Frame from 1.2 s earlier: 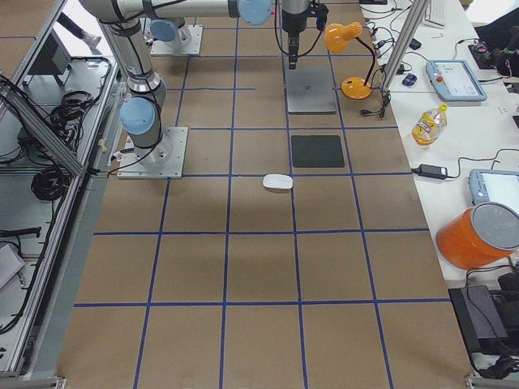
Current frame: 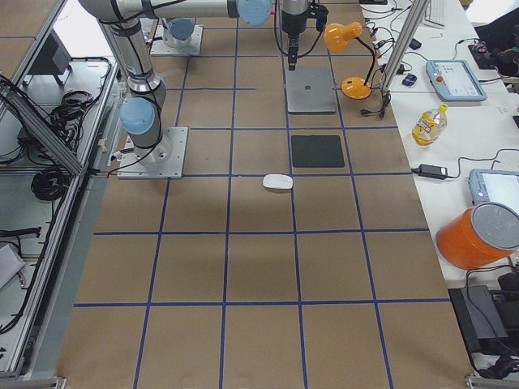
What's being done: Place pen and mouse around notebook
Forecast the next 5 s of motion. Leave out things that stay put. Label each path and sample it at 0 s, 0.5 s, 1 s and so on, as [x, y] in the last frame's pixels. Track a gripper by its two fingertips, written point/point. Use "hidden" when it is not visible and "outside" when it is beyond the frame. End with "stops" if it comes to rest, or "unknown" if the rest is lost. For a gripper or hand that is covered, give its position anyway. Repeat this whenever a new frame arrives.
white computer mouse: [277, 182] [277, 182] [277, 182] [277, 182] [277, 182] [277, 182] [277, 182] [277, 182] [277, 182] [284, 176] [298, 162]
pink pen: hidden hidden hidden [264, 11] [264, 11] [264, 11] [263, 13] [262, 20] [260, 27] [259, 44] [258, 64]
left gripper: outside outside outside [264, 13]/[264, 9] [263, 13]/[263, 9] [262, 13]/[262, 10] [261, 15]/[261, 12] [260, 22]/[259, 19] [258, 29]/[257, 26] [259, 45]/[257, 43] [261, 65]/[256, 64]
right gripper: [292, 70]/[292, 63] [288, 100]/[289, 92] [285, 129]/[286, 120] [281, 158]/[283, 148] [279, 169]/[281, 159] [277, 180]/[278, 169] [276, 188]/[277, 177] [276, 188]/[277, 177] [276, 189]/[277, 177] [283, 183]/[283, 172] [297, 169]/[297, 158]

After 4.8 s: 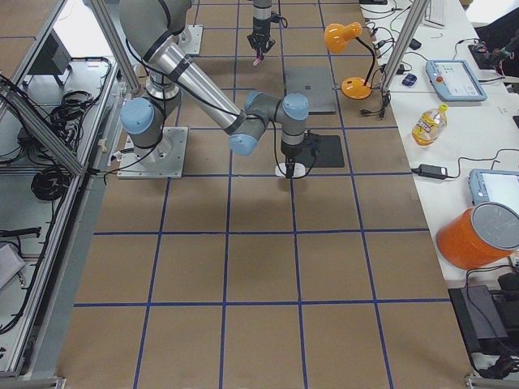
white computer mouse: [290, 170] [306, 152] [312, 146] stops
pink pen: [259, 58] [257, 70] [259, 79] [261, 85] stops
left gripper: [261, 59]/[257, 58] [260, 72]/[255, 71] [262, 78]/[255, 78] [266, 82]/[257, 80] outside outside outside outside outside outside outside
right gripper: [289, 177]/[289, 166] [307, 158]/[306, 148] [314, 153]/[313, 142] [314, 155]/[314, 143] [304, 137]/[304, 126] [290, 112]/[290, 102] [276, 87]/[276, 79] [283, 78]/[283, 70] [289, 70]/[289, 62] stops

